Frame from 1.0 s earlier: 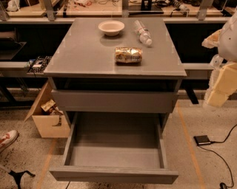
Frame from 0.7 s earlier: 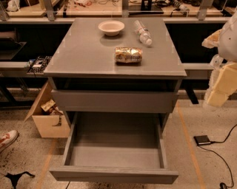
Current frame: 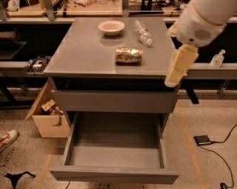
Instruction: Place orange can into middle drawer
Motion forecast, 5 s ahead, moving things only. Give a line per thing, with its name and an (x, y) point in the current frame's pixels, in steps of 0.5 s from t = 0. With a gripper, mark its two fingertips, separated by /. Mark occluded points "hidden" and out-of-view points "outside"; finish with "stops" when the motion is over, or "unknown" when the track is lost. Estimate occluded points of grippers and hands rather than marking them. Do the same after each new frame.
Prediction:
orange can: (129, 55) (129, 55) (129, 55) (129, 55) (129, 55) (129, 55) (131, 53) (137, 54) (143, 61) (141, 85) (139, 108)
robot gripper: (170, 85)/(170, 72) (138, 68)/(139, 56) (121, 64)/(124, 52) (116, 64)/(119, 52) (121, 66)/(123, 54) (125, 67)/(126, 56) (128, 64)/(129, 55) (133, 65)/(135, 56) (140, 73)/(141, 63) (138, 96)/(139, 87) (136, 120)/(137, 110)

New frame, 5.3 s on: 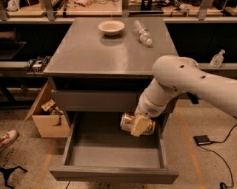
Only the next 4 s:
orange can: (138, 124) (135, 126) (132, 130) (128, 135) (126, 138) (125, 138) (125, 138) (125, 139) (119, 144)
robot gripper: (135, 135)/(135, 126) (133, 138)/(133, 128) (129, 141)/(130, 132) (126, 144)/(126, 136) (123, 147)/(123, 139) (122, 147)/(123, 139) (122, 147)/(122, 139) (122, 147)/(122, 139) (123, 152)/(123, 138)

